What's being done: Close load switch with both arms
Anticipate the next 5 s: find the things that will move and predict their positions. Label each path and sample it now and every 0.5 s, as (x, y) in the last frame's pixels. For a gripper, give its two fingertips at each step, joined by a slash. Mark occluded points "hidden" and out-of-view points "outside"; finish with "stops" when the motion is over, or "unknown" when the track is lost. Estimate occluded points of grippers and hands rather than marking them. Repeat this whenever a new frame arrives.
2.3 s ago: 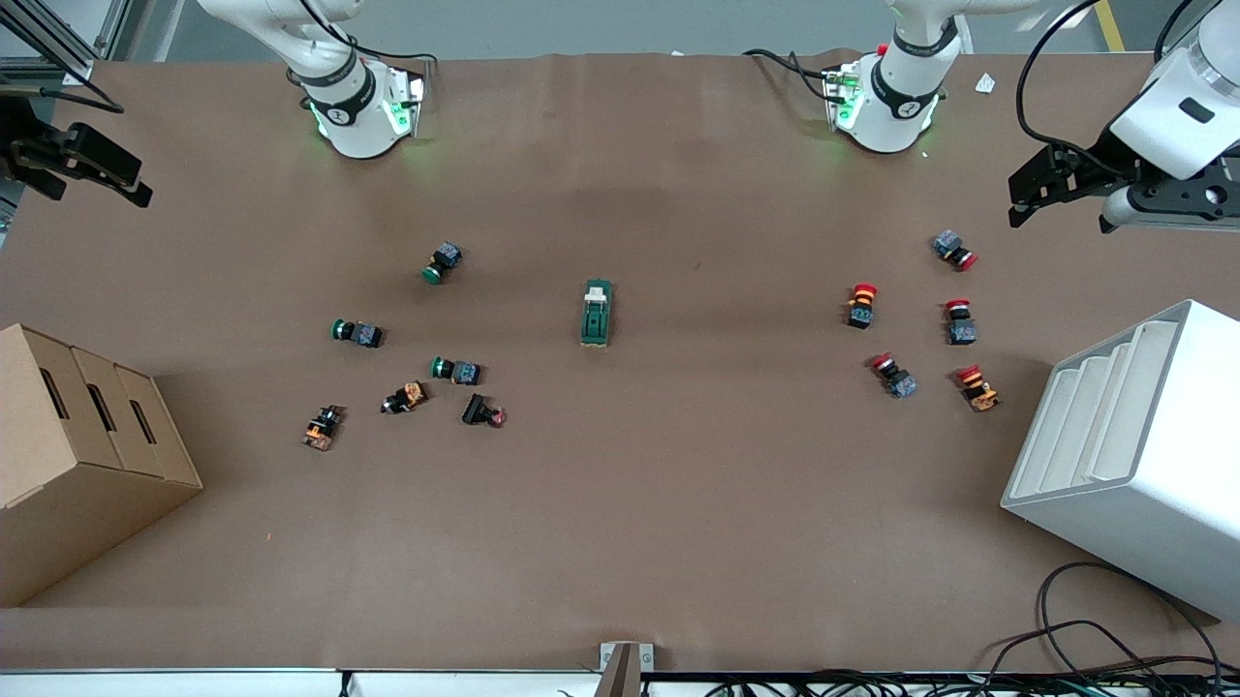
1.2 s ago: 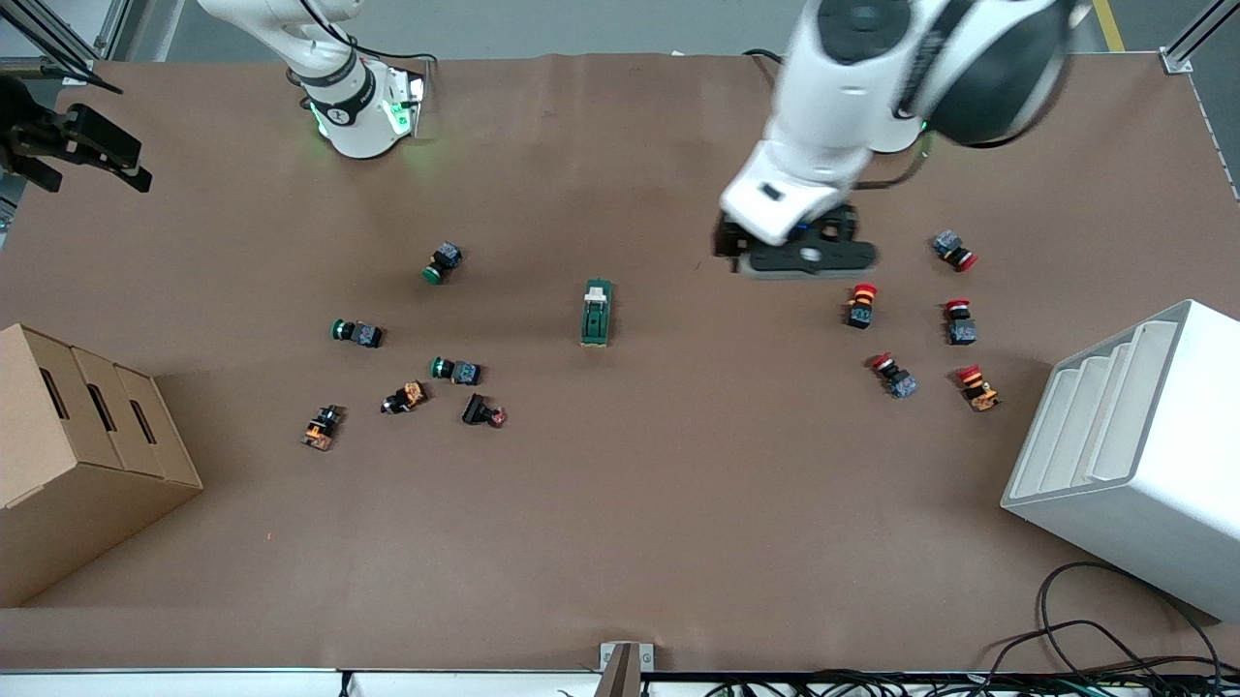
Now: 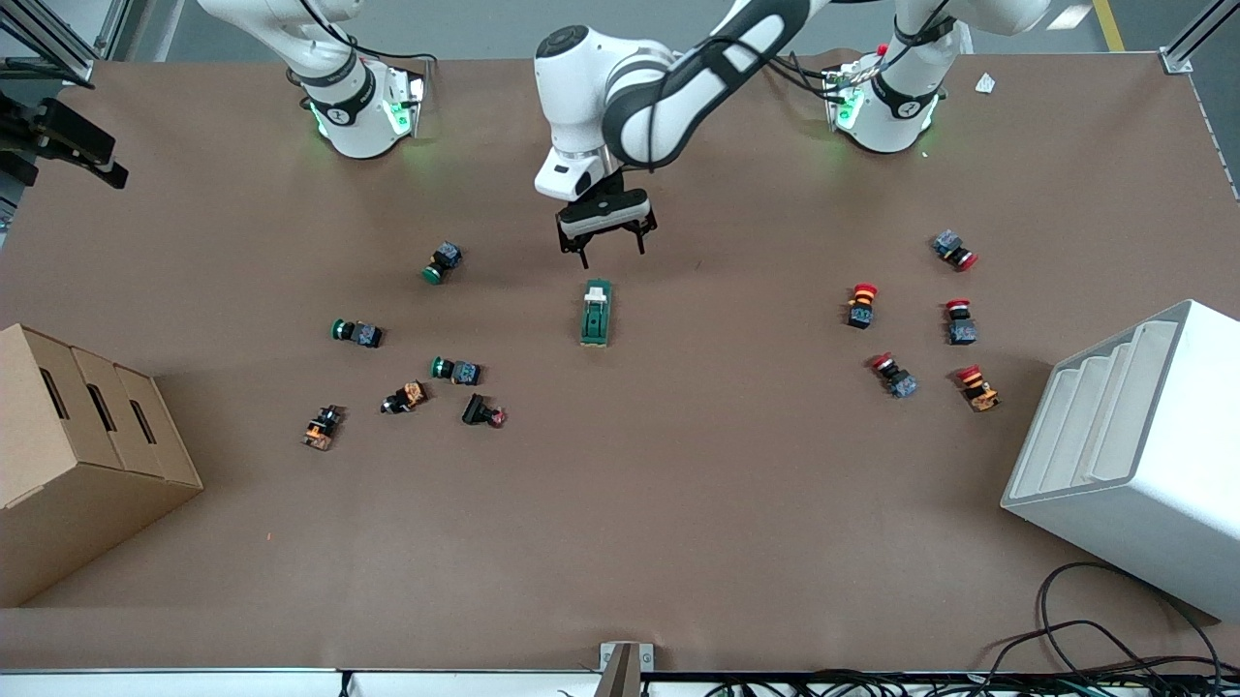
robot's left gripper: (587, 265)/(638, 251) (575, 274)/(623, 265) (578, 279)/(625, 276) (578, 287)/(624, 288) stops
robot's right gripper: (38, 179)/(122, 181) (65, 204)/(147, 207) (235, 253)/(306, 268) (405, 265)/(464, 286) (502, 294)/(554, 321) (542, 291)/(587, 318) (571, 282)/(612, 309) (590, 279)/(628, 307) (594, 287)/(630, 315) (594, 287)/(631, 317) (596, 304)/(633, 336)

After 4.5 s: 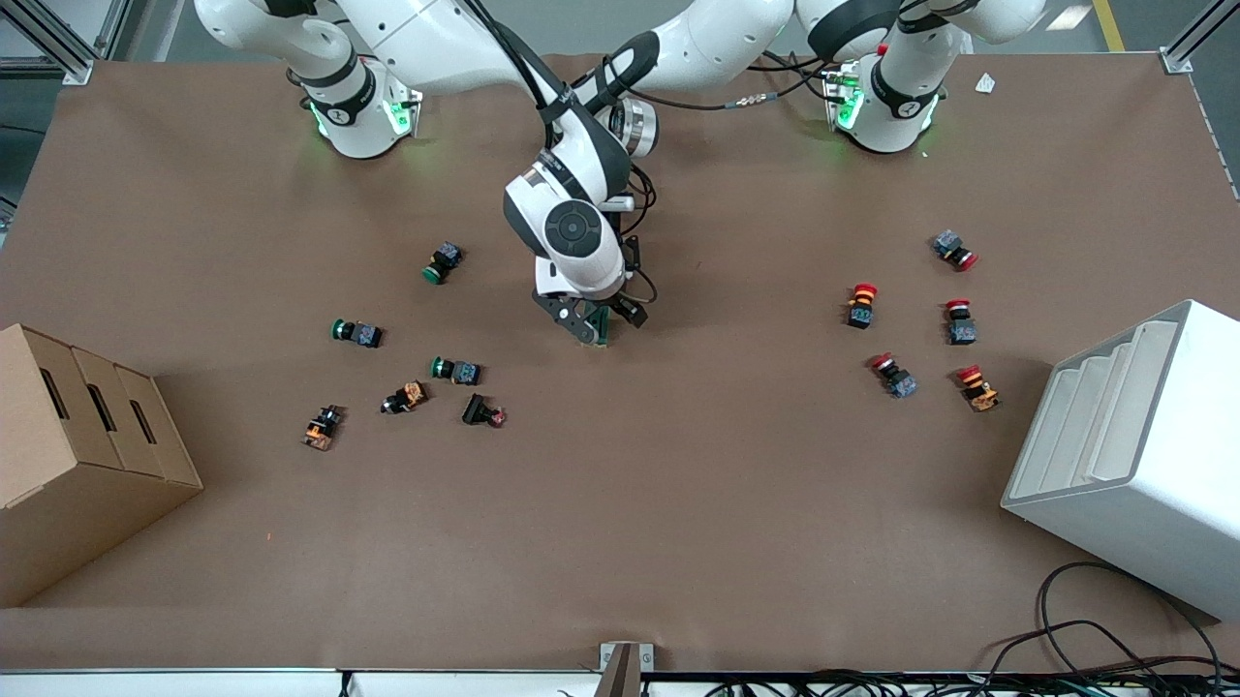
robot's left gripper: (575, 292)/(622, 293) (575, 292)/(622, 293) (576, 293)/(622, 294) (576, 293)/(622, 295) (576, 293)/(623, 295) (576, 294)/(623, 295) (574, 293)/(621, 288) (563, 312)/(614, 301) (621, 359)/(684, 343) (698, 373)/(768, 359) (836, 358)/(919, 351)
robot's right gripper: (594, 287)/(631, 318) (596, 304)/(633, 336) (593, 309)/(629, 341) (586, 324)/(622, 357) (589, 333)/(624, 365) (571, 361)/(609, 392) (446, 399)/(498, 418) (267, 405)/(330, 410) (171, 372)/(243, 376) (144, 332)/(219, 334) (146, 304)/(220, 307)

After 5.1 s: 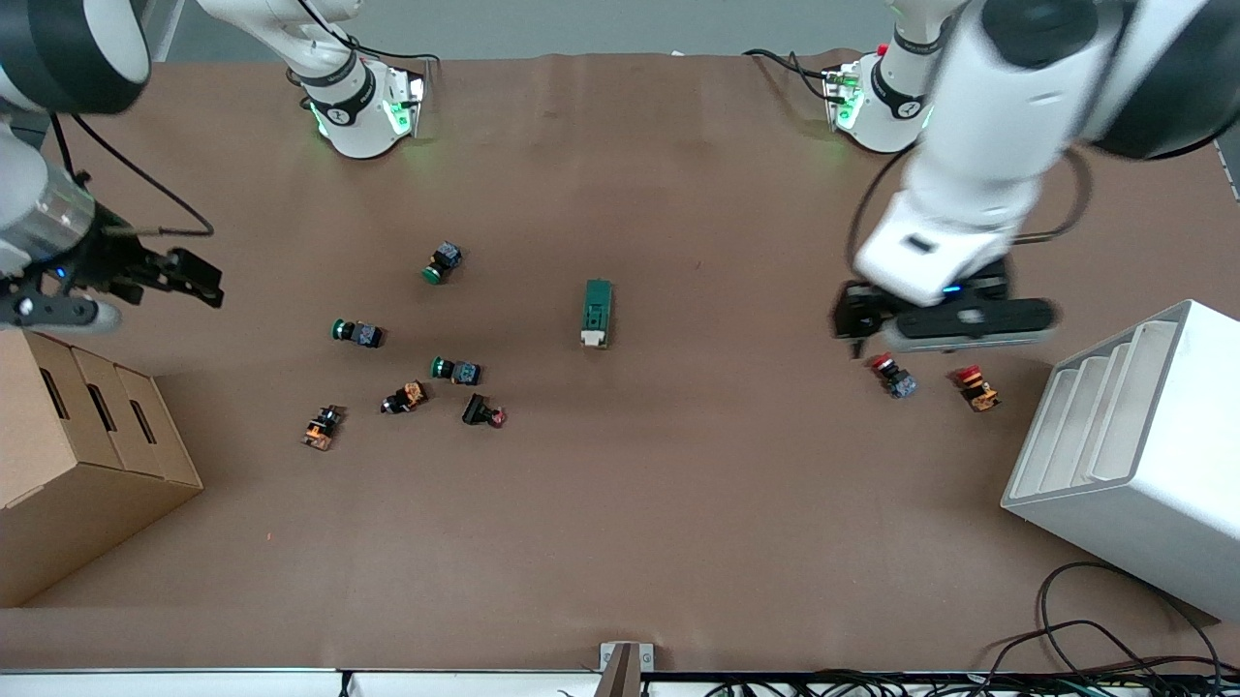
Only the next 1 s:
robot's left gripper: (858, 354)/(943, 349) (1004, 289)/(1099, 293) (1033, 236)/(1125, 243)
robot's right gripper: (140, 296)/(216, 299) (91, 242)/(165, 249) (85, 236)/(160, 244)

